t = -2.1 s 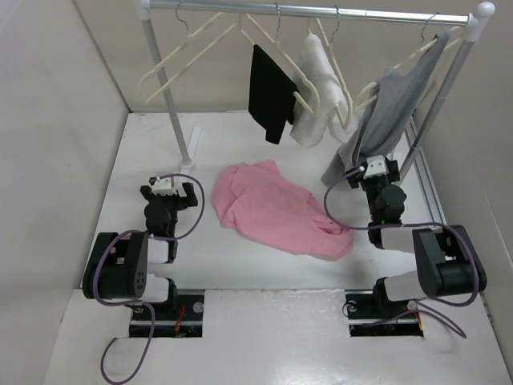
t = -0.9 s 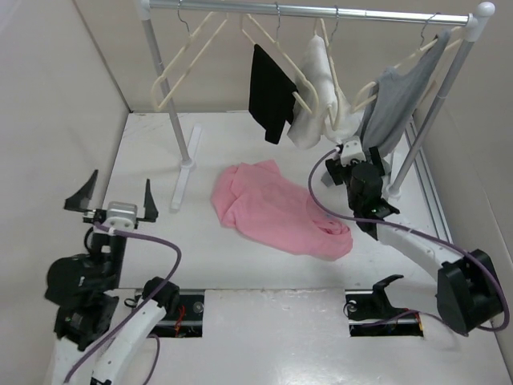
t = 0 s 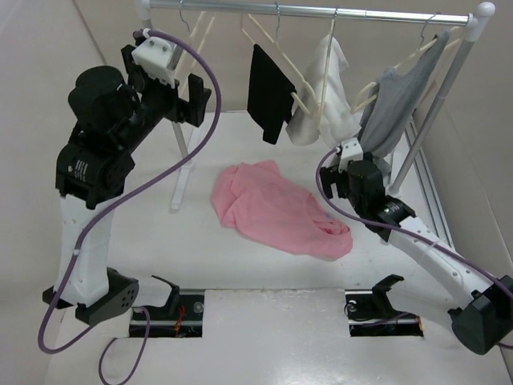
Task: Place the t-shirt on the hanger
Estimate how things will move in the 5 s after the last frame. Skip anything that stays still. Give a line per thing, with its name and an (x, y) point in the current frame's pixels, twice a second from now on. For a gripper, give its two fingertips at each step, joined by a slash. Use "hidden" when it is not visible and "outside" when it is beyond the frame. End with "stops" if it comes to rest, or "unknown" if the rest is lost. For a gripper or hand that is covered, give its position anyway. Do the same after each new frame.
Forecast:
cream plastic hanger: (189, 58) (189, 58) (187, 58) (176, 65) (179, 119) (192, 172) (191, 177) (195, 183) (205, 190) (215, 197) (247, 204)
metal clothes rack: (309, 100) (309, 100) (309, 100) (309, 100) (309, 100) (309, 100) (309, 100) (309, 100) (307, 100) (290, 99) (289, 99)
robot's left gripper: (172, 71)/(209, 89) (174, 63)/(202, 71) (181, 70)/(184, 70) (168, 73)/(171, 73) (171, 141)/(174, 142) (183, 188)/(186, 189) (185, 184)/(187, 185) (186, 192)/(188, 193) (190, 196)/(192, 198) (197, 185)/(216, 205) (201, 178)/(217, 192)
robot's right gripper: (326, 180)/(355, 170) (329, 190)/(357, 179) (330, 190)/(359, 178) (320, 194)/(348, 179) (292, 190)/(320, 172) (208, 184)/(235, 176) (184, 174)/(209, 175) (187, 178)/(195, 180) (184, 189)/(190, 192) (198, 199)/(199, 199) (228, 206)/(229, 206)

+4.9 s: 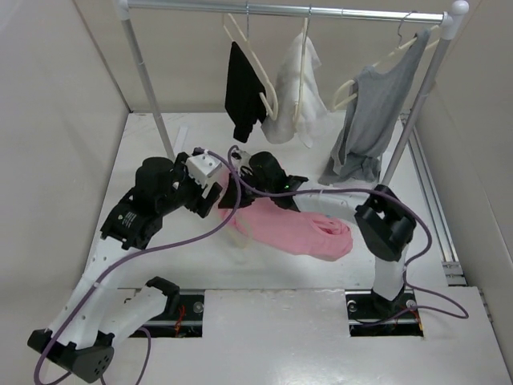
pink t-shirt: (277, 211) (277, 211) (280, 212) (235, 224) (215, 233) (215, 233) (215, 232) (217, 231) (219, 229) stops
cream plastic hanger: (237, 202) (278, 210) (324, 216) (329, 216) (318, 221) (314, 224) (310, 227) (302, 233) (290, 244) (290, 244) (282, 239)
robot's left gripper: (200, 177)/(219, 195) (210, 189)/(223, 205) (234, 214)/(237, 223) (178, 217)/(181, 225) (242, 183)/(248, 197) (237, 218)/(242, 226) (233, 226)/(234, 227) (237, 213)/(238, 214) (237, 209)/(238, 210) (236, 208)/(237, 209) (241, 201)/(242, 202)
robot's right gripper: (219, 206)/(220, 205) (277, 215)/(278, 215) (326, 222)/(327, 222) (330, 222)/(330, 221) (320, 227)/(321, 227) (314, 232)/(315, 231) (314, 231)/(314, 231) (301, 241)/(301, 240) (293, 253)/(293, 252) (296, 253)/(297, 253) (284, 251)/(285, 250)

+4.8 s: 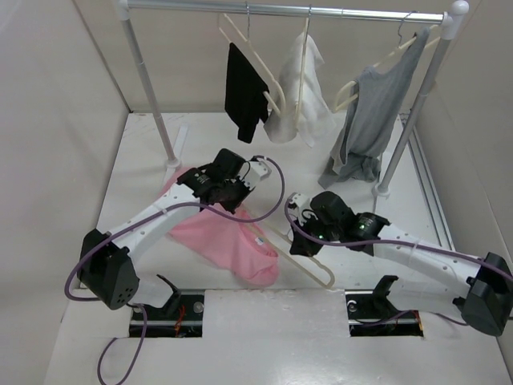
pink t-shirt: (220, 228) (222, 227) (225, 223) (227, 219) (228, 216) (229, 214) (230, 215) (232, 216) (231, 216) (227, 215) (224, 214)
cream plastic hanger: (285, 242) (275, 234) (269, 223) (262, 214) (255, 210) (253, 211) (256, 215) (260, 216) (262, 216) (263, 217) (265, 219)
robot's left gripper: (239, 203)/(240, 205) (241, 200)/(242, 201) (242, 198)/(243, 199) (241, 203)/(242, 204) (239, 212)/(243, 219) (221, 180)/(230, 204) (230, 181)/(230, 208) (215, 172)/(215, 200) (194, 170)/(198, 195) (195, 196)/(196, 199) (173, 193)/(174, 195)
robot's right gripper: (290, 252)/(290, 251) (274, 244)/(274, 243) (269, 232)/(269, 232) (258, 222)/(259, 221) (250, 209)/(250, 208) (252, 213)/(253, 212) (255, 218)/(256, 217) (259, 220)/(259, 219) (261, 217)/(262, 216) stops

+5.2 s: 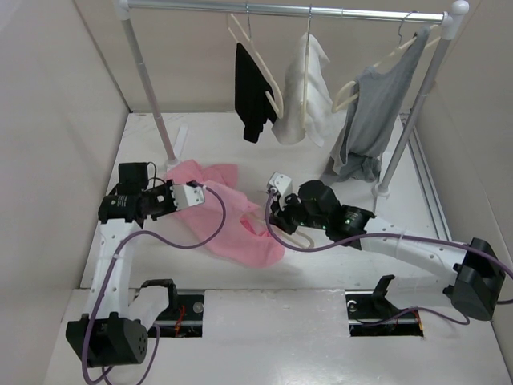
cream plastic hanger: (265, 220) (263, 218) (259, 215) (257, 213) (259, 214) (260, 213) (258, 213) (251, 207) (243, 200) (238, 197) (239, 203)
robot's left gripper: (171, 200)/(171, 201) (168, 205)/(169, 211) (185, 170)/(188, 205) (225, 173)/(221, 204) (235, 190)/(232, 204) (234, 195)/(231, 209) (228, 186)/(224, 212) (229, 201)/(228, 204) (215, 209)/(216, 211) stops
robot's right gripper: (267, 218)/(267, 217) (273, 221)/(273, 220) (267, 222)/(267, 221) (255, 213)/(255, 212) (258, 214)/(259, 213) (261, 217)/(262, 216) (256, 212)/(257, 211) (255, 213)/(262, 200) (275, 189)/(300, 182) (254, 214)/(274, 208) (261, 212)/(261, 212)

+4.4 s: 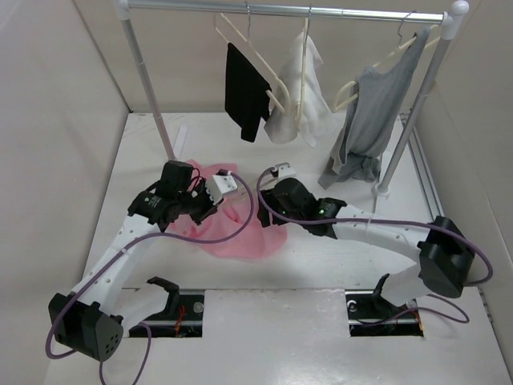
pink t-shirt: (227, 216) (229, 213) (232, 210) (236, 205) (244, 208) stops
cream plastic hanger: (238, 196) (239, 201) (240, 207) (243, 202) (247, 202) (248, 200) (244, 193) stops
robot's left gripper: (216, 208)/(217, 210) (216, 209)/(217, 211) (211, 218)/(211, 220) (213, 209)/(213, 211) (229, 205)/(229, 208) (227, 200)/(227, 203) (226, 200)/(226, 203) (227, 204)/(228, 207) (221, 205)/(222, 207) (225, 190)/(226, 192) (225, 205)/(225, 207)
robot's right gripper: (258, 214)/(278, 208) (258, 213)/(259, 213) (297, 207)/(297, 207) (297, 193)/(297, 193) (279, 199)/(287, 187) (289, 207)/(303, 182) (306, 217)/(326, 201) (303, 207)/(312, 202) (313, 195)/(313, 195) (310, 214)/(327, 206) (304, 196)/(326, 181)

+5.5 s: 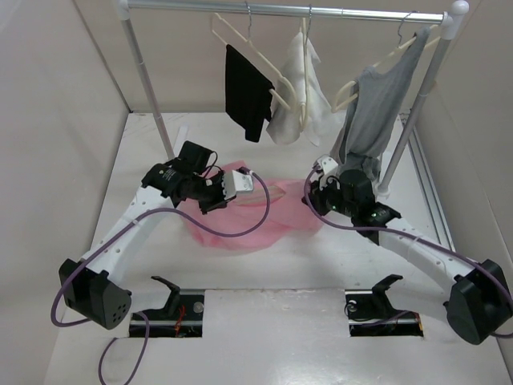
pink t-shirt: (248, 208) (247, 211) (248, 212) (250, 213) (252, 215) (256, 219) (265, 225) (271, 225) (275, 226) stops
cream plastic hanger: (242, 193) (244, 202) (248, 204) (252, 207) (256, 210) (266, 216) (278, 220) (288, 214) (290, 214) (291, 213) (292, 209)
robot's left gripper: (226, 204)/(227, 206) (224, 213)/(224, 215) (224, 212)/(224, 214) (226, 221)/(226, 223) (228, 222)/(227, 224) (225, 209)/(225, 230) (216, 214)/(216, 216) (208, 195)/(209, 201) (206, 191)/(209, 206) (227, 199)/(228, 208) (205, 182)/(205, 183)
robot's right gripper: (302, 199)/(303, 198) (308, 191)/(308, 191) (308, 202)/(321, 191) (284, 204)/(288, 191) (258, 223)/(260, 214) (269, 222)/(270, 220) (284, 227)/(285, 226) (295, 217)/(295, 216) (301, 219)/(302, 218) (302, 220)/(302, 219) (305, 213)/(305, 212)

